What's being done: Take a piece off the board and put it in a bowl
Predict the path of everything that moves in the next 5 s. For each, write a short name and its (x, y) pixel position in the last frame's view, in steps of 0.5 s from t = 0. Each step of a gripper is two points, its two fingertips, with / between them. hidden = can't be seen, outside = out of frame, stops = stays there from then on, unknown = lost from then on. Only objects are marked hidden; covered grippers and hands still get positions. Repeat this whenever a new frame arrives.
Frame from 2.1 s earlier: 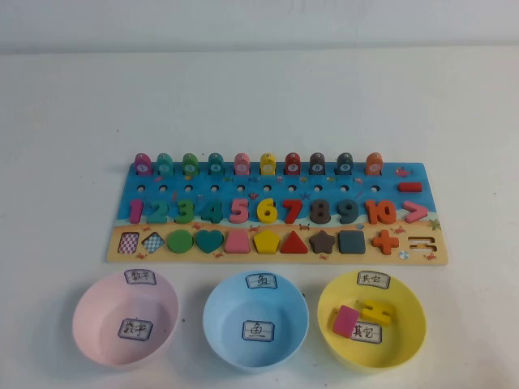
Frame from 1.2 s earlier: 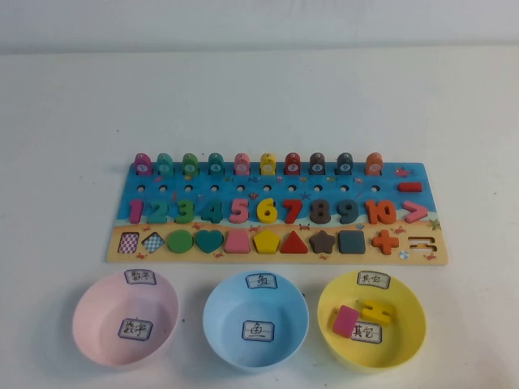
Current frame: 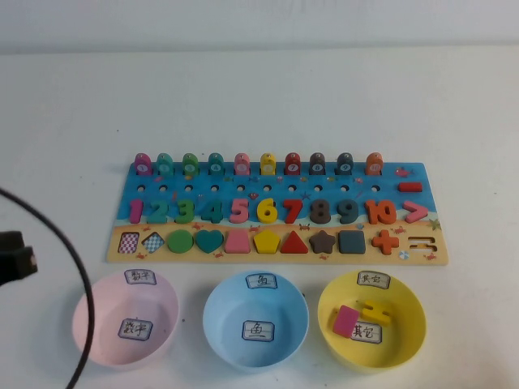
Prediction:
magenta fish piece: (144, 164) (144, 164) (144, 164) (144, 164) (144, 164) (144, 164) (144, 164) (142, 164) (136, 161) (129, 147) (108, 130)
robot's left gripper: (14, 245)/(14, 245) (58, 166)/(58, 166) (134, 120)/(134, 120) (125, 142)/(147, 142) (126, 150)/(151, 150) (125, 151)/(149, 152) (127, 155)/(151, 155) (128, 162)/(152, 162) (133, 163)/(146, 163) (131, 153)/(144, 153) (101, 100)/(116, 101)

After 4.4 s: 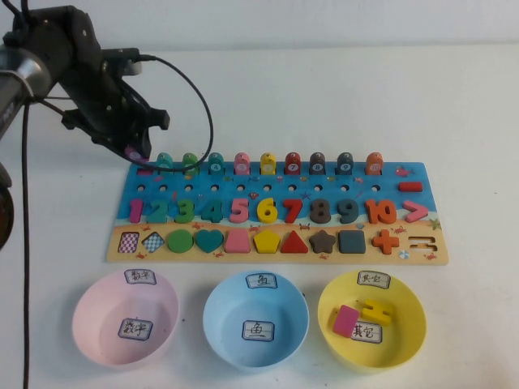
magenta fish piece: (133, 151) (112, 133) (91, 116) (77, 263) (147, 304) (238, 319) (241, 320) (234, 319) (231, 320) stops
robot's left gripper: (132, 151)/(145, 151) (107, 119)/(122, 120) (81, 114)/(99, 117) (44, 264)/(64, 266) (174, 320)/(189, 330) (256, 308)/(270, 318) (241, 317)/(254, 326) (229, 308)/(238, 320) (232, 316)/(244, 333) (235, 290)/(256, 315) (207, 310)/(209, 312)

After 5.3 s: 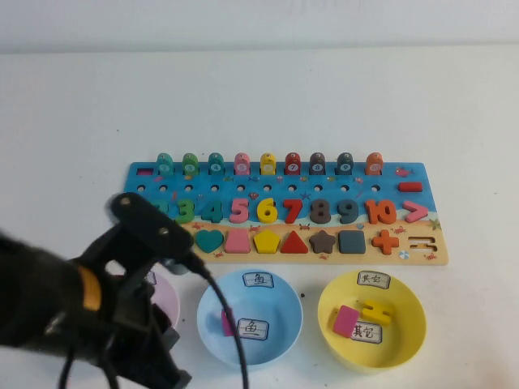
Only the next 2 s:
robot's left gripper: (168, 340)/(168, 340) (114, 359)/(114, 359) (106, 292)/(106, 292) outside outside

